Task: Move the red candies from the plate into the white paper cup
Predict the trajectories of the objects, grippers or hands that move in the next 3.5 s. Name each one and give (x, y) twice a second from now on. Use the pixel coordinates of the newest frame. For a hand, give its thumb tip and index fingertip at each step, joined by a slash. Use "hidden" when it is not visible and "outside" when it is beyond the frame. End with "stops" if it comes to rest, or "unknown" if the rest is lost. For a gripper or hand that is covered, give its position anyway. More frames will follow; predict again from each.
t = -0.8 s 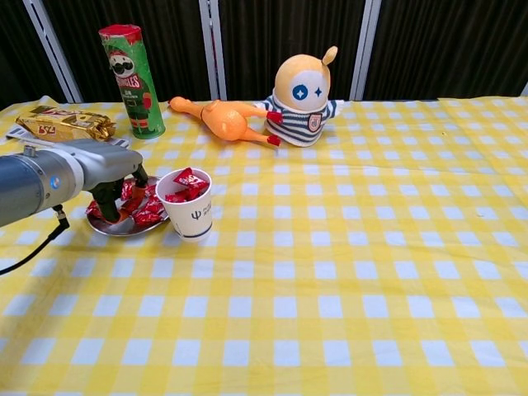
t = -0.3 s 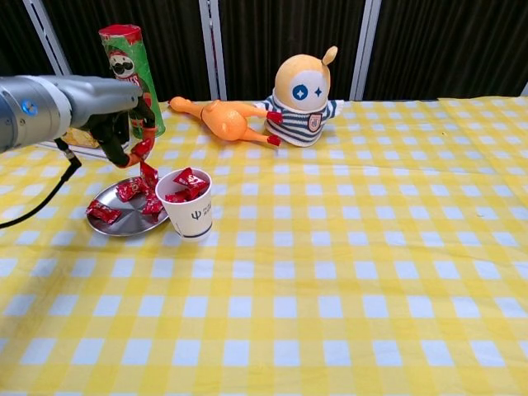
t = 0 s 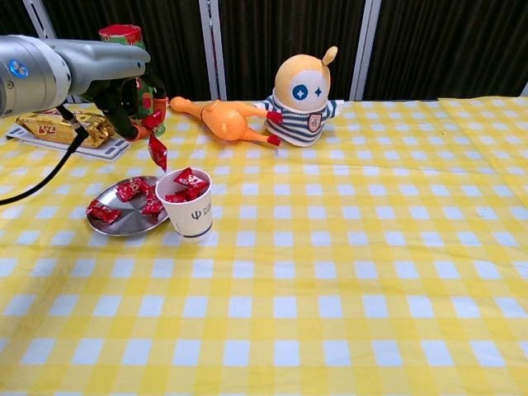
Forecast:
red wrapped candy: (152, 121) (178, 125) (176, 154) (183, 174) (192, 182) stops
red wrapped candy: (158, 153) (183, 155) (179, 185) (179, 192) (176, 193) stops
robot hand: (148, 131)/(158, 119) (175, 135)/(184, 123) (172, 163)/(182, 153) (173, 185)/(185, 170) (170, 181)/(187, 156) (150, 159)/(169, 130) (92, 167)/(117, 114) (50, 181)/(85, 89)

